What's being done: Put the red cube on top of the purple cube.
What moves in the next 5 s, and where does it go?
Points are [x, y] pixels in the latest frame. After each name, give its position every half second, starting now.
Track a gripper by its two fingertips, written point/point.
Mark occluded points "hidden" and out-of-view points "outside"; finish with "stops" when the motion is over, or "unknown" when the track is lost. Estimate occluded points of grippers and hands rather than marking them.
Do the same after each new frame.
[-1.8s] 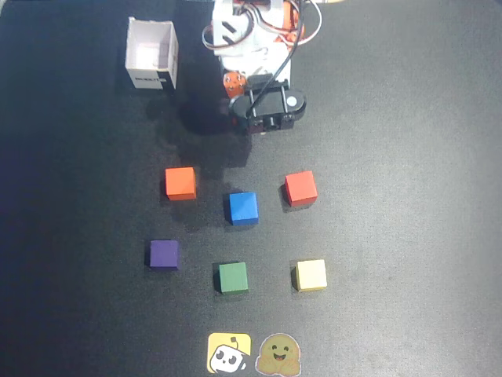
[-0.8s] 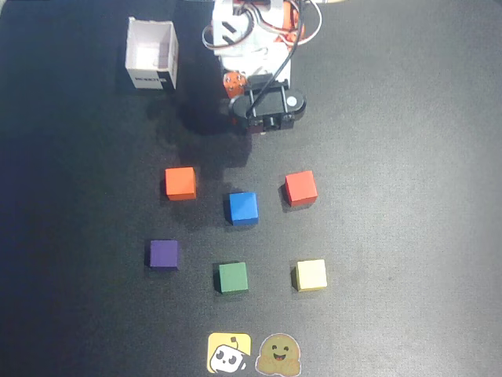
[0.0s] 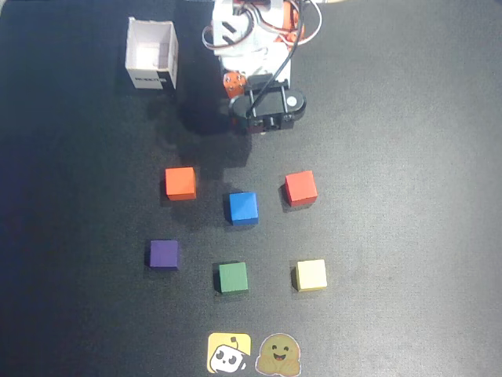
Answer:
gripper: [251, 140]/[251, 140] [251, 140]/[251, 140] [251, 140]/[251, 140] [251, 140]/[251, 140] [239, 139]/[239, 139] [258, 147]/[258, 145] [277, 180]/[275, 163] [314, 207]/[307, 185] [315, 203]/[308, 181] [316, 198]/[310, 178] [319, 201]/[315, 186]

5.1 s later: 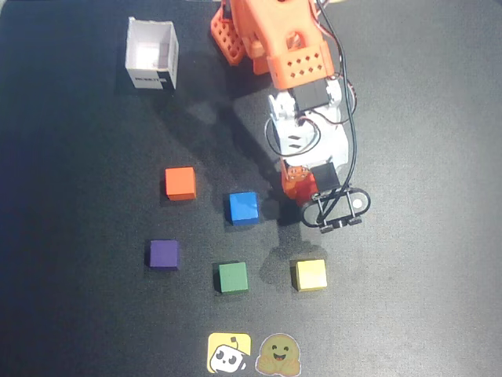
red cube: [306, 188] [294, 179] [254, 165] [216, 183] [183, 201] [169, 219] [163, 231] [159, 238] [158, 240] stops
gripper: [319, 202]/[315, 189] [304, 198]/[303, 183] [262, 200]/[267, 186] [234, 204]/[241, 191] [180, 219]/[188, 205] [173, 240]/[178, 224] [170, 251]/[175, 235] [163, 259]/[168, 243] [163, 260]/[169, 244] [161, 264]/[167, 248] [161, 265]/[168, 247]

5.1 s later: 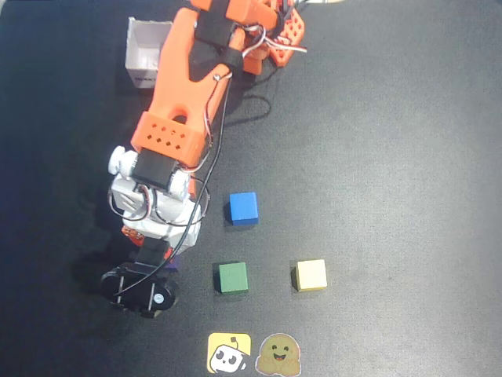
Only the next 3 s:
gripper: [161, 265]/[168, 246] [162, 265]/[171, 242] [171, 245]/[175, 235] [229, 190]/[229, 190] [257, 163]/[257, 163] [261, 141]/[261, 141] [262, 140]/[262, 140]

